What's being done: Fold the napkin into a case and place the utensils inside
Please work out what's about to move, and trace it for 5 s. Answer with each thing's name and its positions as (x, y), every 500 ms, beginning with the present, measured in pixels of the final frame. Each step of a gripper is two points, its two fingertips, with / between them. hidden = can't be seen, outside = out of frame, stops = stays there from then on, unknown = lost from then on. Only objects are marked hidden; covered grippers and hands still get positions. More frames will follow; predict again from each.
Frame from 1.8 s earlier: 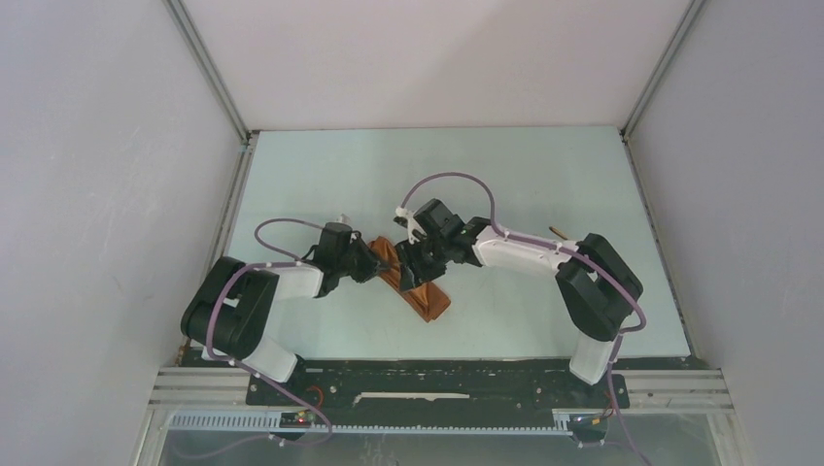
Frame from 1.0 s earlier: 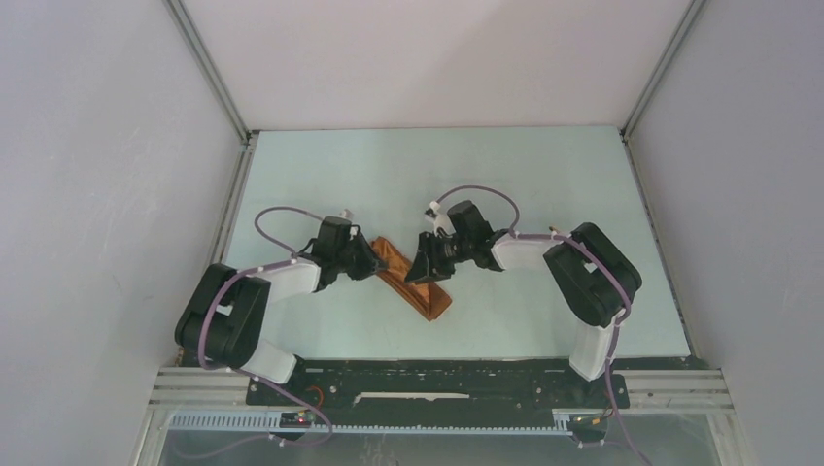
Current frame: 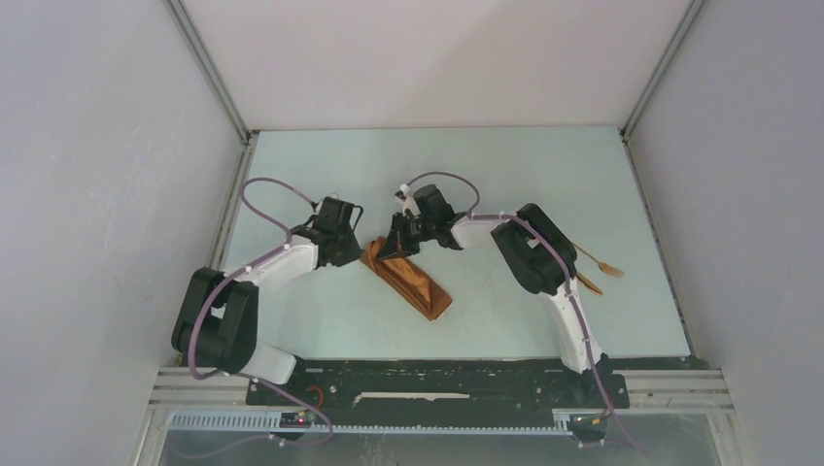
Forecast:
robot's left gripper: (354, 257)/(357, 256) (355, 261)/(359, 260) (354, 253)/(362, 250) (358, 256)/(364, 254) (359, 254)/(367, 251) (336, 247)/(351, 239) (310, 273)/(326, 260) (310, 272)/(325, 260) (310, 272)/(325, 260) (315, 277)/(330, 265) (346, 280)/(361, 271)
robot's right gripper: (377, 258)/(377, 258) (364, 262)/(364, 262) (377, 249)/(380, 249) (375, 250)/(375, 250) (374, 257)/(380, 257) (383, 284)/(401, 266) (402, 300)/(415, 281) (397, 298)/(409, 283) (400, 288)/(400, 288) (402, 290)/(402, 290) (418, 288)/(418, 288)

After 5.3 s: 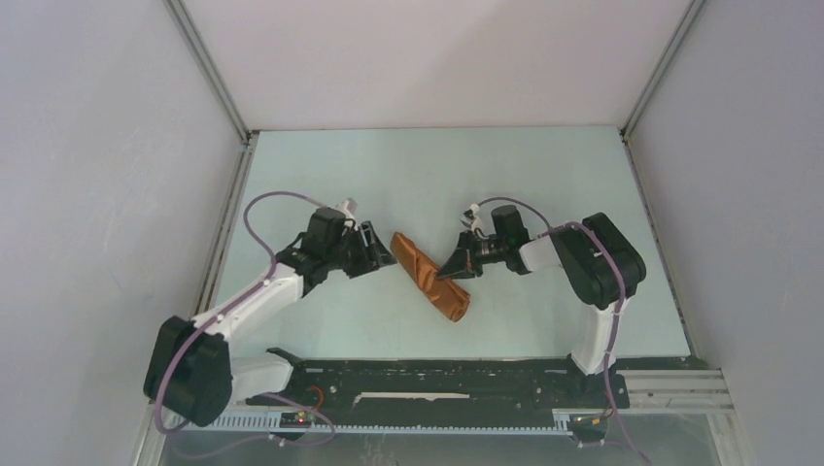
brown cloth napkin: (431, 277) (441, 274) (439, 273) (438, 270) (438, 270) (438, 270) (437, 259) (435, 248) (430, 243) stops
robot's left gripper: (379, 267)/(395, 261) (422, 240)/(435, 232) (423, 244)/(437, 236) (418, 230)/(433, 223) (410, 212)/(428, 206) (437, 215)/(453, 209) (423, 234)/(440, 228) (402, 251)/(421, 245) (401, 271)/(413, 266) (391, 270)/(408, 264) (422, 263)/(425, 262)
robot's right gripper: (438, 274)/(438, 274) (458, 254)/(470, 256) (449, 305)/(462, 306) (442, 306)/(457, 305) (428, 327)/(447, 321) (437, 303)/(456, 304) (457, 236)/(473, 243) (459, 233)/(476, 240) (448, 227)/(460, 235) (447, 206)/(462, 212) (406, 209)/(414, 216)

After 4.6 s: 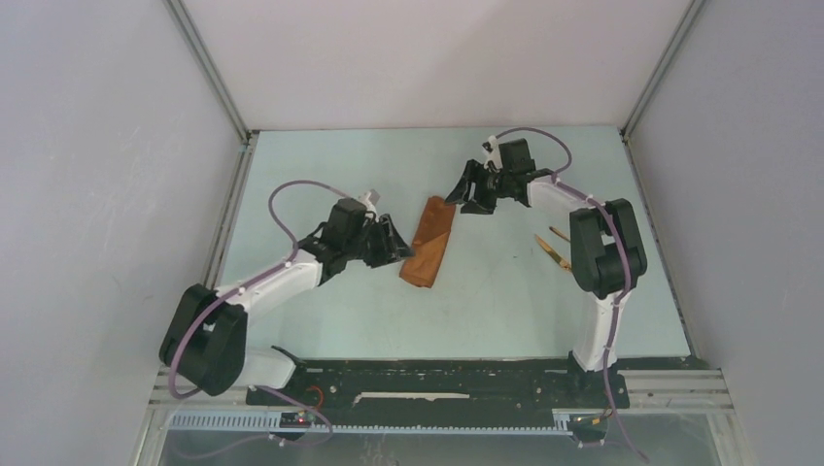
gold knife: (568, 264) (568, 264) (568, 264) (568, 264) (568, 264) (568, 264) (567, 265) (564, 268) (538, 280) (482, 288) (478, 288)
robot's left gripper: (402, 258)/(414, 254) (420, 272)/(423, 271) (421, 272)/(423, 272) (420, 265)/(431, 261) (410, 243)/(425, 239) (390, 265)/(408, 266) (394, 279)/(411, 282) (400, 282)/(418, 289) (402, 282)/(420, 287) (411, 287)/(434, 287) (459, 287)/(484, 283)
robot's right gripper: (445, 203)/(459, 210) (406, 219)/(413, 228) (410, 200)/(416, 210) (424, 158)/(432, 169) (487, 217)/(504, 226) (565, 240)/(582, 255) (560, 256)/(581, 261) (554, 270)/(572, 270) (537, 281)/(541, 282) (472, 287)/(484, 291) (541, 247)/(567, 265)

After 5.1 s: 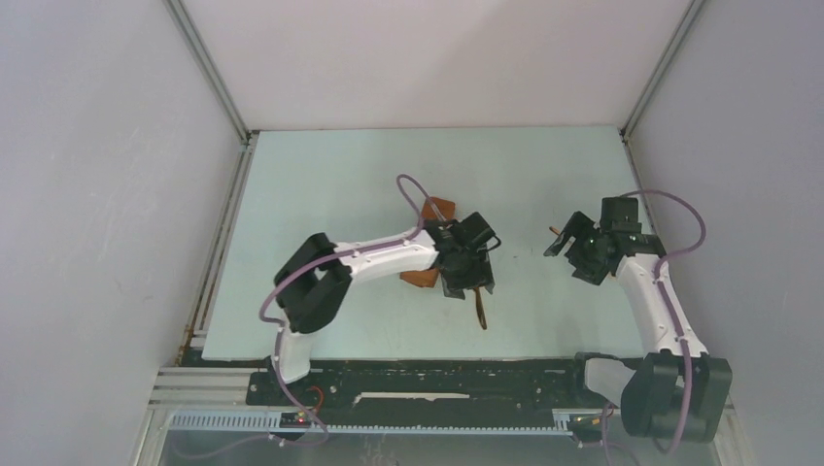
gold knife: (478, 288) (478, 288) (476, 289) (467, 290) (458, 286) (452, 274) (449, 252) (441, 204) (437, 198) (435, 207) (432, 215)
robot's left gripper: (465, 297)/(490, 291) (468, 299)/(482, 294) (467, 298)/(479, 294) (466, 295)/(469, 295) (455, 294)/(455, 294) (452, 279)/(452, 279) (449, 248)/(449, 248) (440, 191)/(440, 191) (443, 197)/(443, 197) (441, 207)/(441, 207) (432, 223)/(432, 223)
robot's right gripper: (546, 254)/(572, 272) (543, 255)/(566, 273) (543, 254)/(565, 272) (546, 252)/(568, 270) (550, 252)/(571, 270) (551, 253)/(573, 270) (545, 255)/(569, 272) (533, 253)/(562, 269) stops

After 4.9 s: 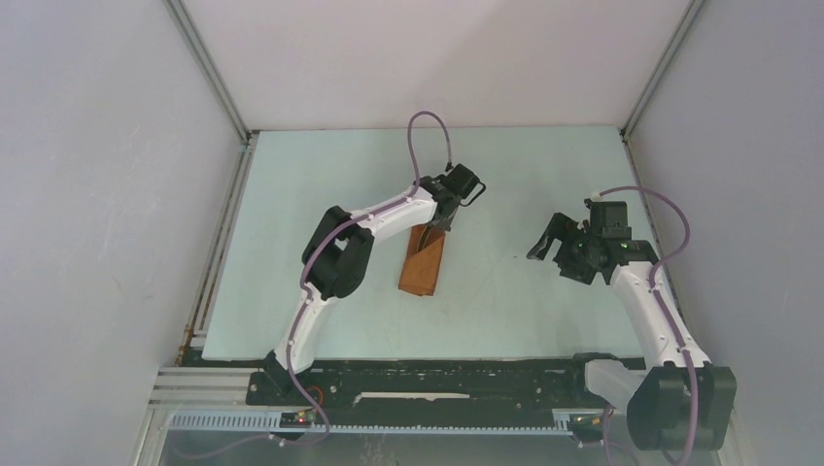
gold knife: (433, 215) (431, 216) (426, 228) (424, 232) (422, 237) (421, 240) (418, 244) stops
robot's left gripper: (432, 224)/(432, 224) (430, 226)/(430, 226) (425, 238)/(425, 238) (424, 242)/(424, 242) (422, 247)/(422, 247) (421, 247)/(421, 247) (420, 252)/(420, 252) (417, 254)/(417, 254) (413, 252)/(418, 252) (406, 240)/(417, 241) (414, 262)/(423, 262)
robot's right gripper: (529, 256)/(558, 272) (526, 257)/(556, 272) (525, 258)/(555, 272) (466, 274)/(485, 280) (429, 286)/(429, 286) (420, 290)/(420, 290) (417, 290)/(417, 290) (417, 290)/(417, 290) (416, 290)/(416, 290) (416, 290)/(416, 290) (442, 256)/(459, 262)

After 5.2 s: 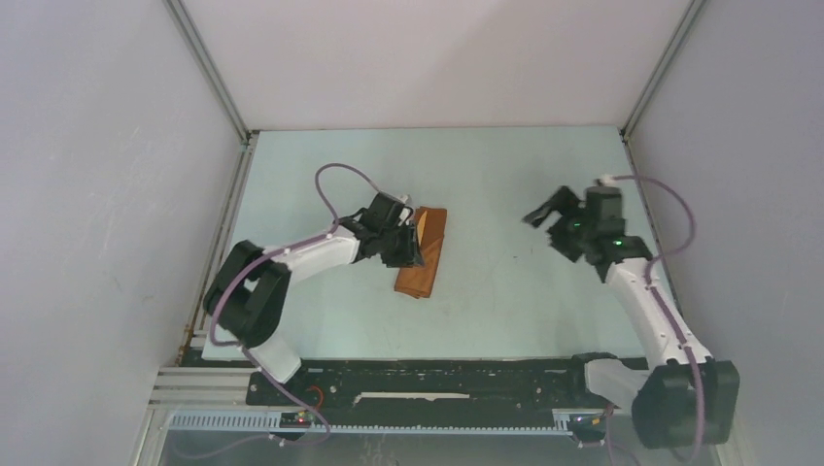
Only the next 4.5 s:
gold fork: hidden (587, 252) (587, 252) (587, 253) (573, 237) (510, 194) (457, 193) (442, 207) (440, 225) (435, 241)
robot's left gripper: (413, 265)/(423, 264) (399, 246)/(409, 247) (391, 255)/(402, 257) (387, 256)/(398, 258) (384, 256)/(395, 257) (382, 282)/(394, 281) (402, 306)/(408, 303) (409, 303)/(412, 301) stops
robot's right gripper: (525, 220)/(549, 242) (577, 236)/(581, 262) (596, 249)/(595, 267) (598, 256)/(598, 262) (600, 252)/(600, 252) (507, 171)/(507, 171) (446, 173)/(446, 173) (443, 191)/(443, 191) (442, 213)/(442, 213) (439, 230)/(439, 230)

